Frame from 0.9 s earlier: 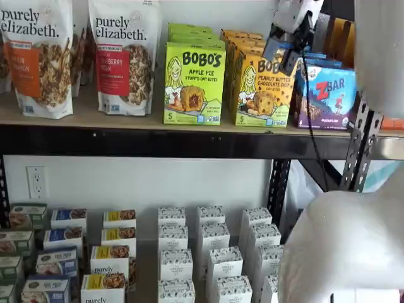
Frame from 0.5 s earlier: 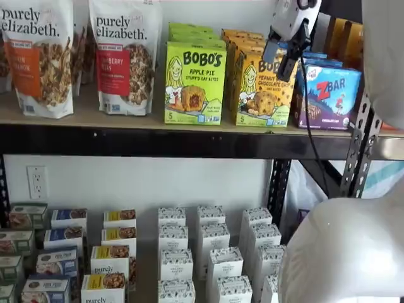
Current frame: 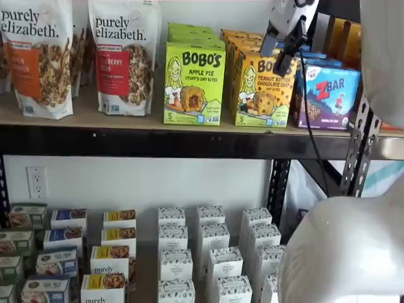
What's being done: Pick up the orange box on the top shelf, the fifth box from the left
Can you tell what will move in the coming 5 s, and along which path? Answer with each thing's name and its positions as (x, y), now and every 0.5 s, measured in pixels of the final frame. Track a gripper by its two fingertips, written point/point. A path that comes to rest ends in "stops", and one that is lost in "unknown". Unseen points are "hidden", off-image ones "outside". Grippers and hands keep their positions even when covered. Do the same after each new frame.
robot gripper: (265, 54)/(280, 74) (265, 43)/(276, 64) (268, 43)/(278, 66) (272, 51)/(284, 73) (273, 54)/(285, 74) (275, 58)/(287, 78) (276, 64)/(287, 83) (274, 66)/(285, 86) (275, 70)/(283, 86) (277, 74)/(283, 86) (279, 79)/(282, 86)

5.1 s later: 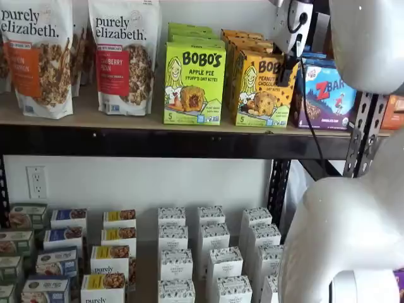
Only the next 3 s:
orange Bobo's peanut butter chocolate chip box: (264, 89) (262, 88) (263, 87) (263, 85) (268, 89) (273, 94) (278, 98)
robot gripper: (280, 80)/(282, 86) (276, 79)/(279, 85) (277, 77)/(280, 83) (278, 74)/(281, 80) (284, 78)/(287, 85) (290, 83)/(294, 89) (296, 88)/(300, 94)

